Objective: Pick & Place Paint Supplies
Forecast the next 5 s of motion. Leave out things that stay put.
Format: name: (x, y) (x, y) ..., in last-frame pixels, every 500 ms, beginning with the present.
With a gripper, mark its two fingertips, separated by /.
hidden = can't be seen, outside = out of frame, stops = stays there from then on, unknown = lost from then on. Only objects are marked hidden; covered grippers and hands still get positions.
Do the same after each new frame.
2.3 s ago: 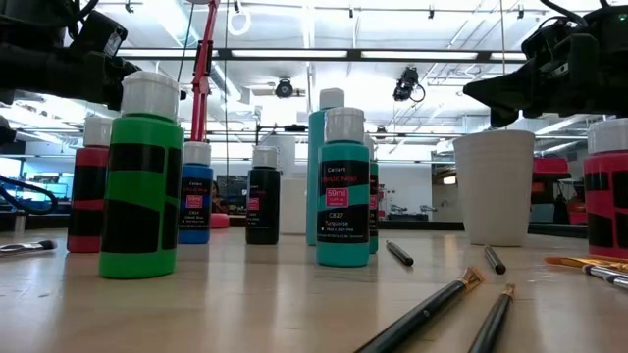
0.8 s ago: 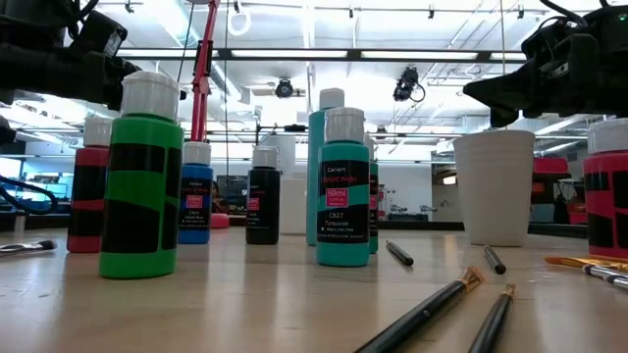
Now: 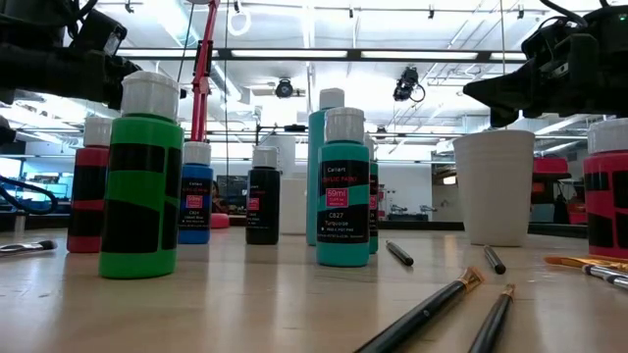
tall teal paint bottle: (328, 169) (328, 169) (328, 169) (328, 169) (328, 169) (328, 169) (328, 169) (328, 169) (329, 162) (335, 130) (340, 99)
robot's left gripper: (186, 95)/(186, 95) (186, 95)/(186, 94) (187, 75)/(186, 74) (187, 66)/(185, 62) (176, 13)/(169, 4) outside (176, 3)/outside (178, 11)/(169, 4) (179, 14)/(170, 7) (179, 14)/(170, 7) (182, 21)/(174, 16)
robot's right gripper: (465, 89)/(464, 91) (465, 89)/(464, 91) (466, 85)/(464, 87) (480, 23)/(477, 26) outside outside (308, 76)/(297, 98) (305, 64)/(293, 87) (312, 102)/(303, 119) (304, 98)/(301, 106) (337, 53)/(344, 57)

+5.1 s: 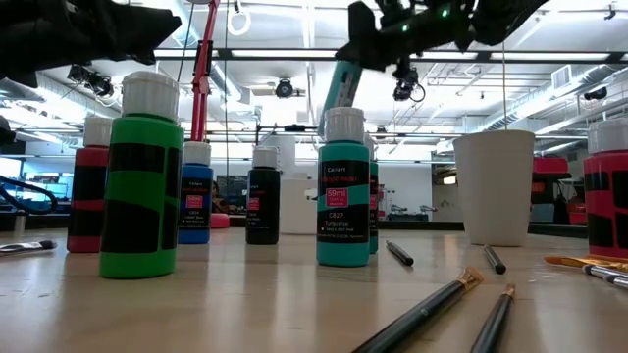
robot's left gripper: (182, 23)/(175, 18) (183, 25)/(176, 20) (183, 25)/(176, 20) (183, 25)/(176, 20) (183, 25)/(176, 20) (172, 24)/(159, 18) outside outside outside outside outside
robot's right gripper: (335, 62)/(341, 67) (322, 149)/(329, 151) (322, 155)/(329, 156) (319, 150)/(330, 152) (306, 93)/(312, 100) (292, 49)/(289, 63) (288, 21)/(280, 39) (287, 17)/(279, 35) (287, 14)/(279, 33) (284, 19)/(278, 38) (284, 19)/(278, 38)

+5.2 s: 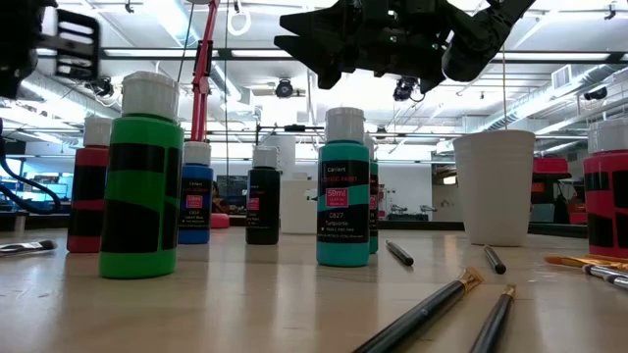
yellow paint bottle: hidden (87, 80) (178, 69) (246, 65) (279, 64) (294, 71) (307, 87) (317, 104) (320, 133) (320, 157) (318, 157)
robot's left gripper: outside (134, 2)/outside outside (291, 15)/(284, 12) (302, 8)/(298, 3) (318, 20)/(315, 15) (317, 21)/(315, 19) outside (300, 3)/(300, 0) (299, 11)/(299, 9) (295, 115)/(304, 114)
robot's right gripper: (283, 19)/(278, 38) (279, 32)/(279, 49) (281, 20)/(276, 39) (278, 54)/(276, 65) (276, 36)/(276, 53) (276, 46)/(276, 59) (277, 70)/(280, 80) (306, 70)/(315, 77) (297, 128)/(307, 132) (299, 147)/(309, 150) (297, 143)/(307, 146)

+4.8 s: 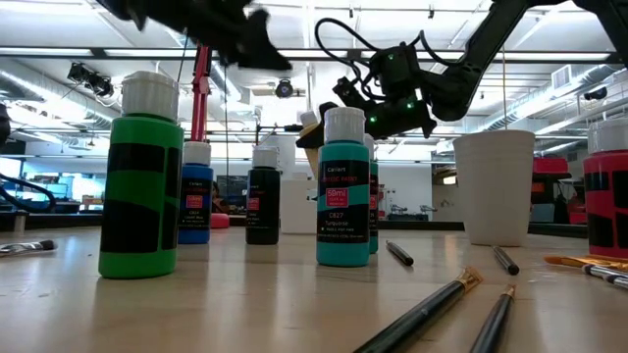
yellow paint bottle: (319, 157) (318, 158) (316, 158) (317, 157) (319, 162) (326, 160) (334, 169) hidden hidden hidden hidden
robot's left gripper: (287, 72)/(292, 71) (306, 128)/(317, 123) (315, 116)/(324, 109) (317, 114)/(325, 107) (317, 114)/(325, 107) (314, 116)/(323, 111) (314, 117)/(323, 112) (314, 117)/(323, 112) (315, 114)/(324, 109) (318, 118)/(325, 111) (326, 114)/(330, 106)
robot's right gripper: (297, 143)/(307, 146) (297, 145)/(307, 148) (298, 147)/(307, 150) (298, 148)/(307, 151) (297, 149)/(306, 153) (305, 146)/(315, 149) (312, 159)/(321, 161) (323, 163)/(333, 167) (327, 166)/(340, 169) (324, 126)/(336, 132) (340, 115)/(347, 122)

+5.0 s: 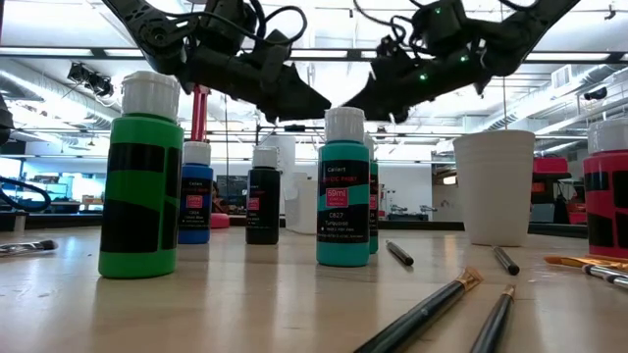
robot's left gripper: (326, 114)/(330, 106) (328, 116)/(331, 108) (326, 118)/(330, 112) (326, 118)/(330, 111) (301, 65)/(293, 49) outside outside outside outside outside outside
robot's right gripper: (340, 115)/(347, 122) (346, 175)/(349, 175) (348, 176)/(349, 176) (337, 166)/(337, 166) (320, 95)/(318, 100) (325, 28)/(314, 45) (322, 30)/(313, 47) (319, 5)/(311, 23) stops

